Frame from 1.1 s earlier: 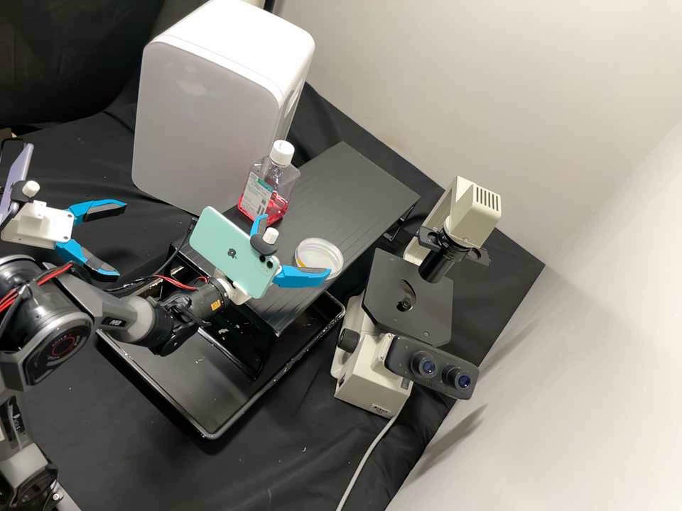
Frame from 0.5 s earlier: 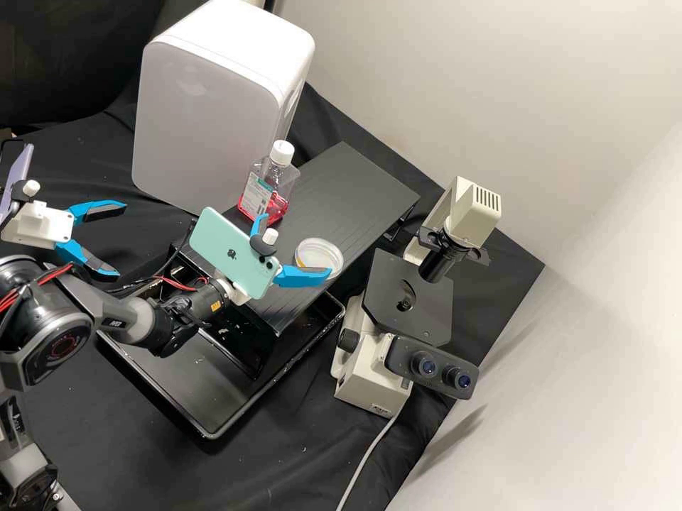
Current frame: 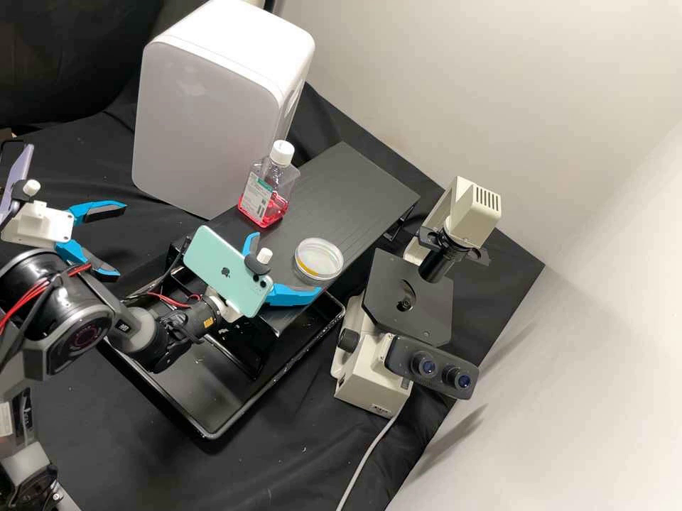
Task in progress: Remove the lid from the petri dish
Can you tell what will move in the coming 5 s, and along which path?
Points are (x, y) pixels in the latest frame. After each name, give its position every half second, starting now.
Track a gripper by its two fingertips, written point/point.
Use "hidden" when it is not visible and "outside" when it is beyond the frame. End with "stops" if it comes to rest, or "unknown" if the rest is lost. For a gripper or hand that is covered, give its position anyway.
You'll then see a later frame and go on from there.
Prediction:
robot's right gripper: (316, 291)/(259, 238) (314, 293)/(259, 235) (325, 288)/(272, 229) (336, 298)/(284, 240) (347, 289)/(292, 234) (355, 290)/(302, 236) (357, 289)/(304, 236) (352, 282)/(314, 243) (351, 281)/(313, 243) (345, 274)/(306, 237) (334, 254)/(293, 218)

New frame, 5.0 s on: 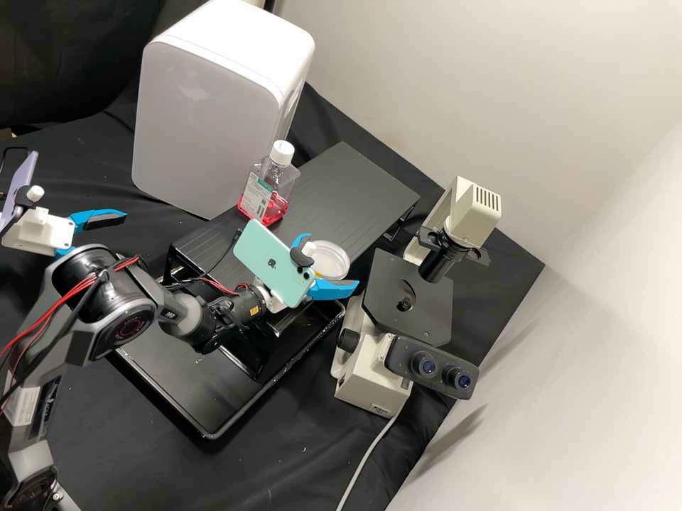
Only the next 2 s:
clear lidded petri dish with yellow tape: (325, 263) (328, 266) (328, 265) (321, 256) (312, 244)
robot's right gripper: (352, 282)/(314, 243) (351, 280)/(312, 242) (343, 271)/(304, 234) (334, 254)/(293, 218) (335, 253)/(292, 214)

